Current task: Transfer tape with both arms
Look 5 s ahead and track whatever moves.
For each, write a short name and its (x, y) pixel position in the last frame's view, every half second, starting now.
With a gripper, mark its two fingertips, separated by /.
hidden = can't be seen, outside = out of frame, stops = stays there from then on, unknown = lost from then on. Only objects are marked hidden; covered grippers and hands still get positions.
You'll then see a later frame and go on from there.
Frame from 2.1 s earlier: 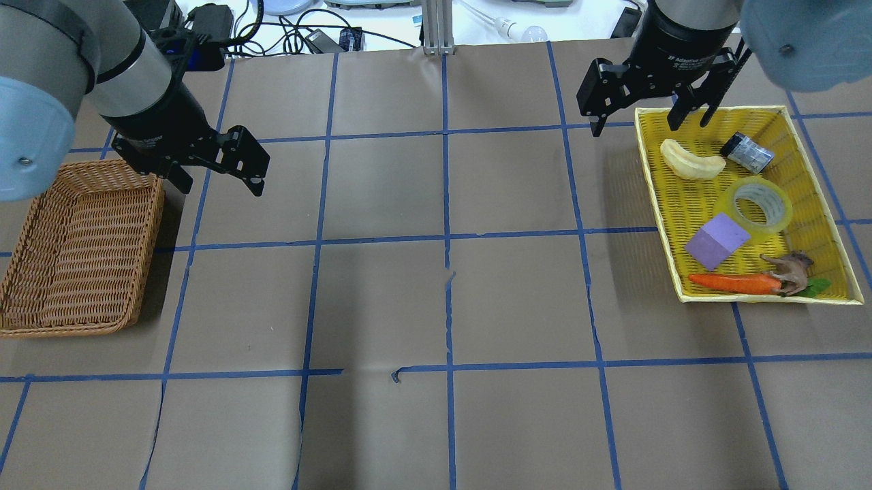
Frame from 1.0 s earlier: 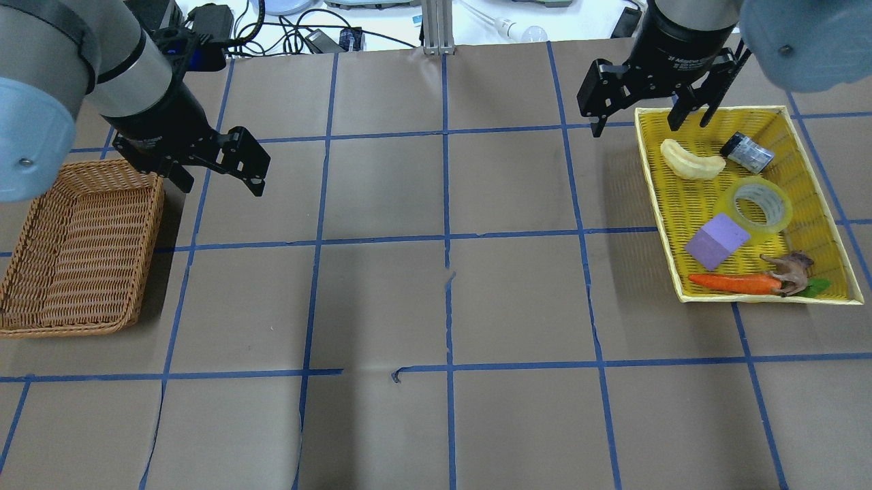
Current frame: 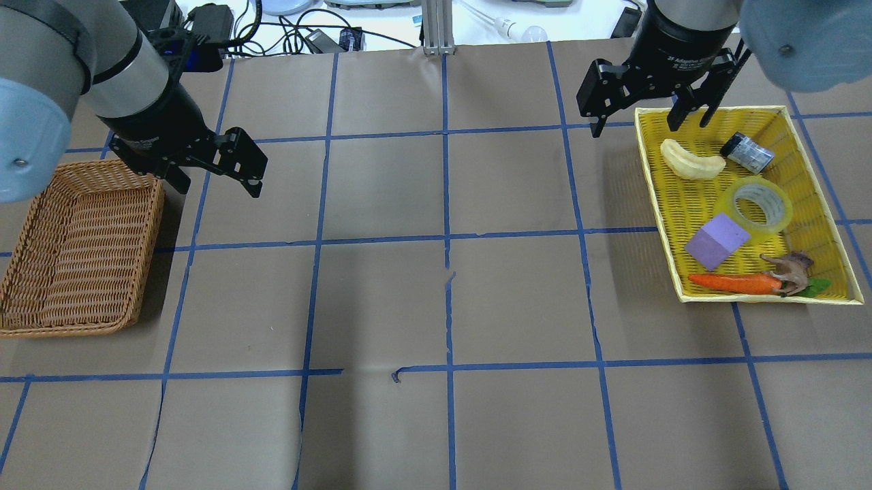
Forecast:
yellow tape roll: (758, 207) (758, 207) (758, 207) (758, 207) (758, 207) (758, 207) (758, 207) (758, 207) (756, 203) (742, 172) (729, 141)
robot's right gripper: (597, 131)/(668, 126) (597, 131)/(668, 125) (596, 131)/(668, 126) (597, 131)/(668, 126) (603, 130)/(674, 124) (670, 131)/(733, 121) (752, 161)/(793, 137) (757, 190)/(788, 170) (762, 203)/(781, 191) (773, 193)/(781, 188) (754, 130)/(763, 124)

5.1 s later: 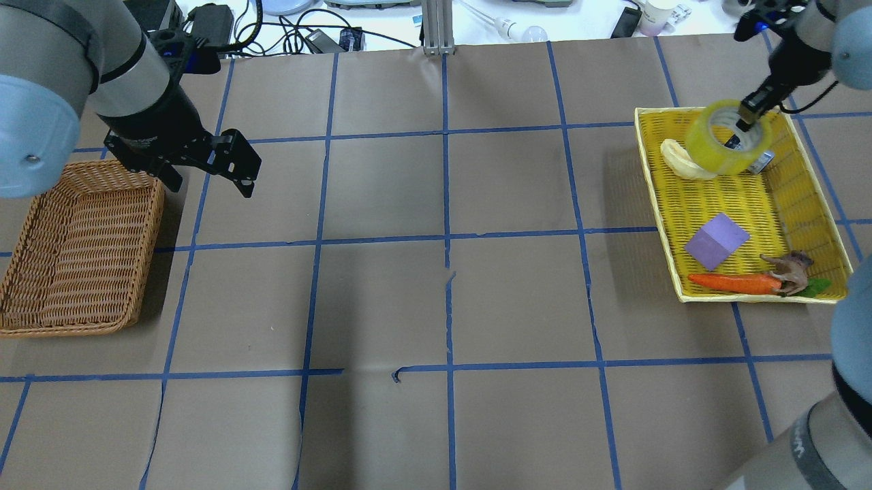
yellow tape roll: (728, 137) (579, 156) (472, 173) (457, 188) stops
robot's left gripper: (181, 187)/(247, 191) (175, 185)/(241, 189) (167, 180)/(234, 184) (167, 180)/(234, 183) (168, 177)/(234, 181) (192, 147)/(254, 146) (277, 126)/(331, 120) (366, 143)/(413, 133) (405, 175)/(448, 165) (416, 189)/(457, 179) (426, 195)/(447, 190)
robot's right gripper: (741, 125)/(750, 119) (581, 135)/(591, 131) (483, 166)/(493, 164) (468, 181)/(477, 178) (455, 177)/(486, 168) (475, 139)/(525, 124) (562, 102)/(626, 92) (586, 112)/(656, 101) stops

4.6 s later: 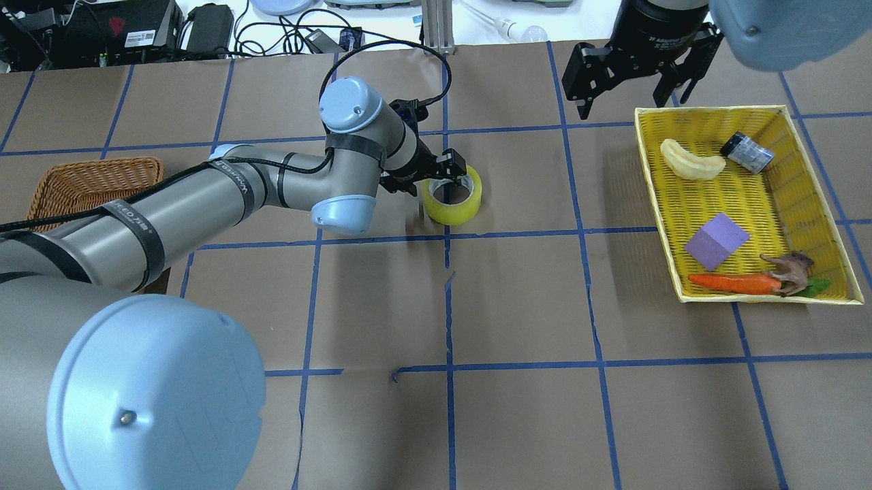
yellow tape roll: (451, 193) (457, 188) (349, 185) (225, 182) (101, 179) (67, 222) (77, 240) (82, 248) stops
robot's left gripper: (416, 191)/(457, 180) (429, 195)/(442, 191) (390, 161)/(401, 158) (224, 112)/(236, 110) (65, 160)/(77, 160) (34, 224)/(46, 223) (41, 235)/(60, 233) (25, 199)/(77, 191) (81, 148)/(143, 141) (157, 137)/(223, 140) (202, 144)/(268, 149)

